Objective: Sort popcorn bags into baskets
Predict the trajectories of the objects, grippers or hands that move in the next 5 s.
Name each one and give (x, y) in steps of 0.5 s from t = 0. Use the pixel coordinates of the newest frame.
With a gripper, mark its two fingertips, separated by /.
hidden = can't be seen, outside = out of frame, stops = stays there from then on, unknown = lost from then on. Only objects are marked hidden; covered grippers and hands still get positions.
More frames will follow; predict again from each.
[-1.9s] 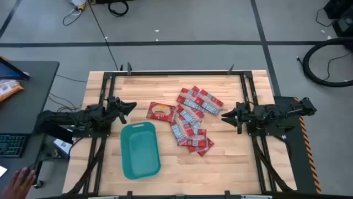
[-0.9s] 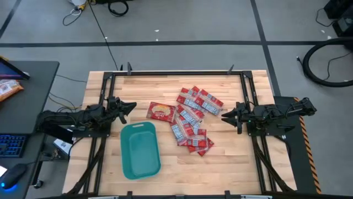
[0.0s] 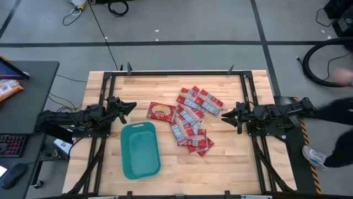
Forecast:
robot's left gripper: (137, 103)/(137, 104) (134, 98)/(133, 98) (132, 96)/(132, 96) (150, 98)/(151, 98) (167, 98)/(168, 99) (175, 104)/(179, 108) (176, 107)/(180, 110) (176, 119)/(179, 124) (178, 125)/(176, 133) (178, 131)/(174, 140) (176, 127)/(173, 135)
robot's right gripper: (221, 119)/(221, 116) (221, 119)/(221, 115) (221, 118)/(221, 115) (224, 104)/(224, 101) (231, 97)/(229, 96) (224, 106)/(223, 104) (223, 106)/(221, 104) (218, 107)/(218, 104) stops

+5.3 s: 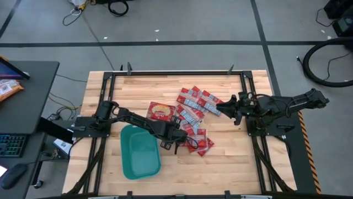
red popcorn bag: (182, 129) (183, 133) (178, 131) (171, 130) (155, 139) (144, 146) (143, 145) (147, 146) (151, 149) stops
red popcorn bag: (192, 138) (192, 138) (191, 138) (190, 138) (189, 138) (186, 138) (184, 138) stops
robot's left gripper: (176, 128)/(174, 135) (174, 134)/(174, 134) (174, 129)/(174, 129) (167, 133)/(167, 133) (150, 142)/(150, 142) (140, 151)/(141, 151) (142, 144)/(142, 144) (145, 148)/(145, 148) (148, 152)/(148, 152) (154, 146)/(154, 146) (151, 149)/(151, 149)

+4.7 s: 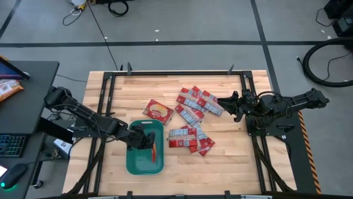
red popcorn bag: (153, 148) (152, 148) (150, 149) (151, 151) (149, 153) (147, 155) (154, 154) (162, 145) (164, 145) (158, 148) (156, 149)
teal plastic basket: (145, 147) (143, 148) (141, 148) (140, 148) (139, 148) (139, 148) (141, 148) (146, 146) (152, 145) (149, 145) (146, 145)
robot's left gripper: (153, 148)/(153, 148) (152, 150)/(153, 150) (152, 149)/(152, 149) (151, 150)/(152, 150) (153, 155)/(153, 155) (147, 155)/(147, 155) (154, 155)/(154, 155) (162, 147)/(162, 147) (162, 146)/(162, 146) (159, 149)/(159, 149) (155, 149)/(156, 149)
robot's right gripper: (217, 102)/(217, 99) (218, 101)/(218, 98) (218, 101)/(218, 99) (218, 101)/(218, 98) (215, 108)/(214, 105) (203, 118)/(203, 114) stops

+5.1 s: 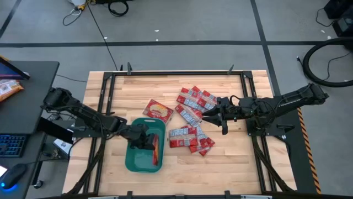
red popcorn bag: (156, 149) (154, 150) (148, 151) (145, 151) stops
robot's left gripper: (155, 150)/(155, 150) (153, 150)/(154, 150) (142, 149)/(143, 149) (148, 144)/(149, 144) (168, 128)/(168, 129) (167, 116)/(168, 116) (164, 105)/(165, 106) (163, 109)/(164, 112) (164, 104)/(165, 108) (158, 110)/(157, 114) (156, 110)/(156, 114)
robot's right gripper: (202, 118)/(202, 114) (202, 119)/(202, 115) (202, 119)/(202, 115) (202, 119)/(202, 115) (202, 118)/(201, 114) (202, 118)/(201, 115) (201, 113)/(201, 110) stops

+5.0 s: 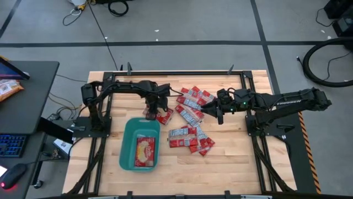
red popcorn bag: (158, 112) (158, 112) (158, 111) (157, 103) (157, 102) (157, 102) (157, 102) (156, 103) (156, 103) (160, 104) (162, 103)
robot's left gripper: (156, 110)/(156, 114) (160, 109)/(161, 113) (158, 115)/(160, 118) (156, 105)/(158, 108) (158, 100)/(159, 104) (158, 98)/(156, 106) (157, 103)/(154, 110) (156, 104)/(153, 110) (156, 108)/(155, 110) (158, 109)/(158, 109) (157, 108)/(157, 108)

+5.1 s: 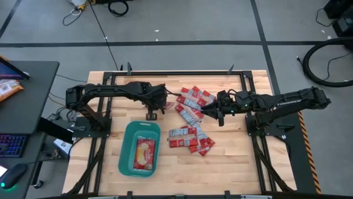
red popcorn bag: (162, 103) (167, 102) (156, 120) (146, 138) (141, 146) (139, 152) stops
robot's left gripper: (158, 107)/(158, 107) (161, 106)/(161, 106) (150, 127)/(150, 127) (139, 140)/(139, 140) (134, 148)/(134, 148) (133, 152)/(130, 154) (142, 157)/(140, 159) (162, 145)/(162, 146) (181, 137)/(182, 138) (185, 138)/(187, 146) (185, 141)/(187, 150)
robot's right gripper: (201, 112)/(201, 109) (202, 113)/(202, 110) (203, 110)/(203, 107) (203, 107)/(204, 105) (203, 106)/(204, 104) (203, 106)/(204, 104) (203, 107)/(204, 105) (205, 117)/(206, 114) (212, 121)/(213, 118) (213, 118)/(214, 115) (212, 117)/(213, 114)

